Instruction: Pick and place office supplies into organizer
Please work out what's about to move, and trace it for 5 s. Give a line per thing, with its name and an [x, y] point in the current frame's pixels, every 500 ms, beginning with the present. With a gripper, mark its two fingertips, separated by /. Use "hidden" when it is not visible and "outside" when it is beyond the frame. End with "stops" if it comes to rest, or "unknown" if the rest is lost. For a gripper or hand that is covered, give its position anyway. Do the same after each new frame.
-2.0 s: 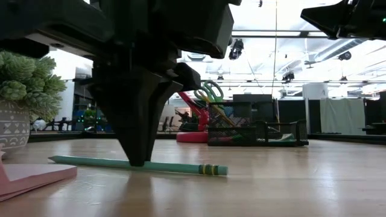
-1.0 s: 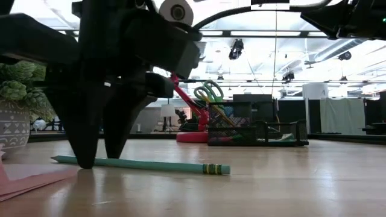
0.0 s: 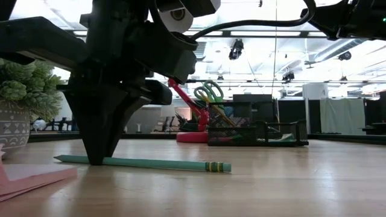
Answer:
green pencil: [143, 163] [163, 159] [178, 156] [184, 154] stops
robot's left gripper: [90, 181]/[89, 181] [105, 150]/[104, 150] [113, 142]/[113, 142] [154, 47]/[154, 47] [111, 23]/[111, 23] [97, 20]/[97, 20] [94, 23]/[94, 23] stops
robot's right gripper: [301, 13]/[300, 15] [301, 13]/[300, 15] [301, 13]/[300, 15] [300, 15]/[299, 18] [286, 17]/[285, 21] [227, 26]/[230, 31] [189, 48]/[194, 56] [192, 119]/[197, 122] [193, 136]/[199, 138] [216, 152]/[221, 151] [228, 156]/[231, 155]

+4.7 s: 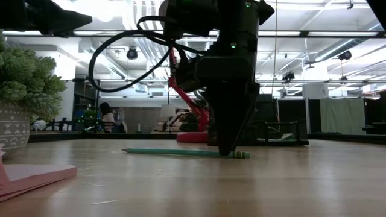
green pencil: [186, 153] [186, 153] [186, 152] [187, 152] [188, 150] [214, 126] [241, 102] [265, 80] [261, 83] [262, 85] [260, 87]
robot's right gripper: [224, 154]/[228, 153] [231, 160]/[233, 159] [237, 167]/[238, 166] [237, 165]/[237, 165] [232, 151]/[232, 151] [239, 117]/[239, 117] [277, 80]/[277, 80] [291, 72]/[291, 72] [287, 75]/[287, 75] stops

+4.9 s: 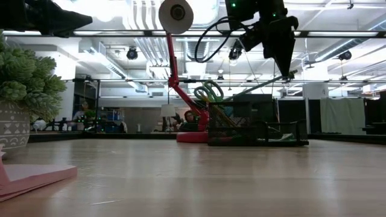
green pencil: [260, 86] [260, 94] [261, 103] [261, 111] [263, 113] [263, 113] [263, 113] [263, 113] [261, 109] [252, 89] [232, 61]
robot's right gripper: [285, 77]/[285, 77] [284, 83]/[284, 83] [283, 87]/[283, 87] [283, 84]/[283, 84] [263, 83]/[263, 83] [255, 76]/[253, 78] [257, 102]/[253, 101] [256, 114]/[253, 113] [256, 117]/[256, 117] [247, 97]/[247, 97] [223, 56]/[223, 57]

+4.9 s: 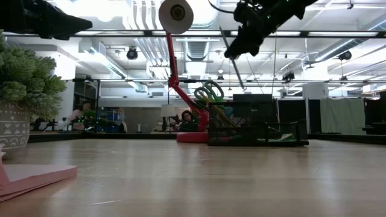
green pencil: [232, 57] [233, 74] [231, 90] [226, 103] [224, 112] stops
robot's left gripper: [93, 30]/[93, 30] [93, 31]/[93, 31] [93, 31]/[93, 31] [93, 31]/[93, 31] [93, 30]/[93, 30] [91, 26]/[91, 26] [119, 7]/[110, 1] [152, 0]/outside outside outside outside
robot's right gripper: [225, 56]/[225, 56] [225, 73]/[225, 73] [227, 78]/[227, 79] [223, 68]/[223, 72] [217, 13]/[217, 20] [247, 31]/[246, 33] [268, 32]/[268, 33] stops

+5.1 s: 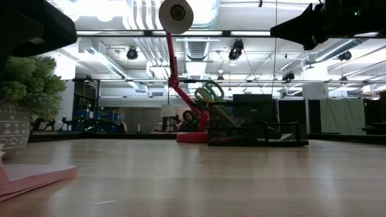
pink sticky note pad: [27, 177] [31, 175] [34, 171] [72, 142] [110, 113] [148, 83] [230, 69] [253, 71] [259, 69] [255, 73] [259, 68]
robot's left gripper: outside outside outside outside outside [140, 64]/[140, 64] [229, 60]/[229, 60] [248, 65]/[248, 65] [252, 64]/[252, 64] [248, 68]/[248, 68] [250, 64]/[250, 64]
robot's right gripper: [270, 32]/[270, 33] [270, 32]/[270, 33] [270, 32]/[270, 33] [270, 32]/[270, 33] [270, 32]/[270, 33] [270, 32]/[270, 33] [277, 24]/[278, 25] [283, 27]/[283, 28] [285, 22]/[285, 23] [285, 33]/[280, 30] [277, 45]/[270, 39]

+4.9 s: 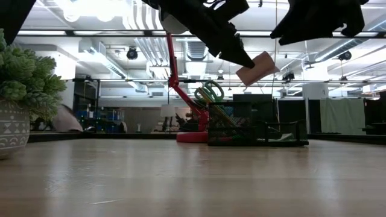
pink sticky note pad: [258, 69] [263, 63] [268, 57] [270, 55] [278, 61] [285, 75] [286, 91] [283, 100] [278, 100] [273, 111] [271, 118]
robot's left gripper: [250, 64]/[250, 64] [254, 60]/[254, 60] [261, 51]/[261, 51] [261, 50]/[261, 50] [256, 46]/[256, 46] [242, 8]/[242, 5] outside outside outside outside outside
robot's right gripper: [278, 42]/[271, 36] [276, 50]/[269, 42] [275, 50]/[269, 43] [272, 47]/[272, 46] [279, 54]/[279, 54] [293, 59]/[293, 59] [293, 87]/[293, 87] [288, 94]/[288, 94] [282, 89]/[282, 89] [278, 108]/[278, 108] [270, 114]/[267, 112]

